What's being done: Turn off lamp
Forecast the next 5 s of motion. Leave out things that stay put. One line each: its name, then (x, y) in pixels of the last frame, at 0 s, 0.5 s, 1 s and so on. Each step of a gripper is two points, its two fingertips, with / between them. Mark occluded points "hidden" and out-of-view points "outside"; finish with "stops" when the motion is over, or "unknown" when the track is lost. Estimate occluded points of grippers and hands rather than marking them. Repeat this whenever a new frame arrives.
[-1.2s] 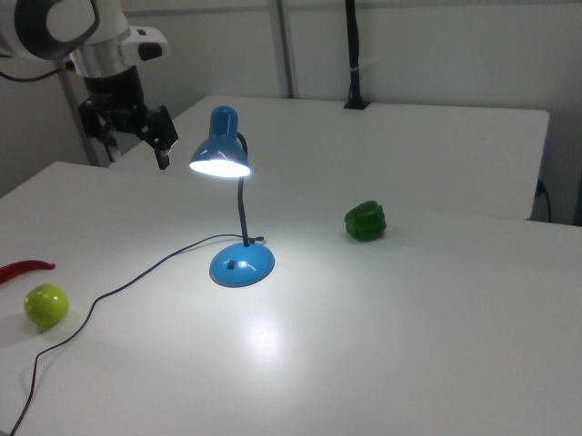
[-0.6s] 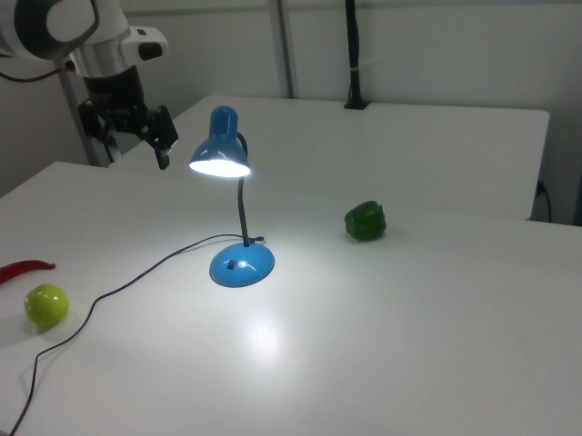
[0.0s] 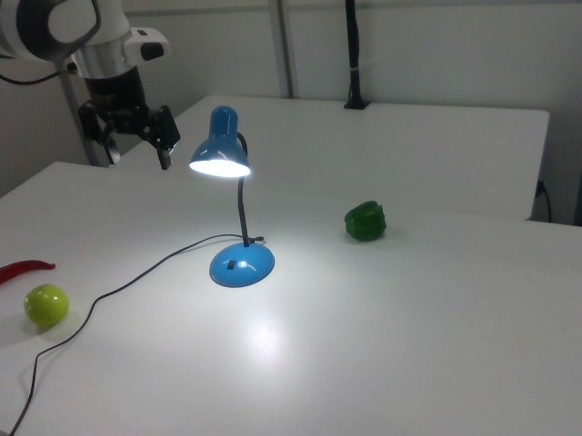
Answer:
gripper: (166, 166)/(120, 162) (160, 171)/(131, 168) (146, 174)/(146, 174) (144, 178)/(143, 178) (139, 210)/(138, 210) (150, 238)/(149, 238) (180, 259)/(179, 259) (198, 269)/(197, 269) (213, 261)/(212, 261) (223, 262)/(222, 262) (227, 262)/(226, 262)

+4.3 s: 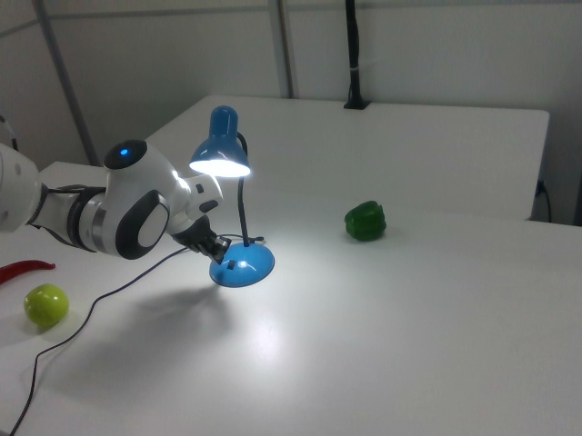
gripper: (220, 261)/(220, 260) (225, 262)/(225, 262) (229, 263)/(228, 263) (233, 264)/(232, 264) (233, 266)/(232, 266) (232, 270)/(232, 270) (223, 284)/(221, 284) (209, 282)/(180, 276) (195, 245)/(156, 237) (175, 193)/(139, 184) (158, 175)/(122, 163)

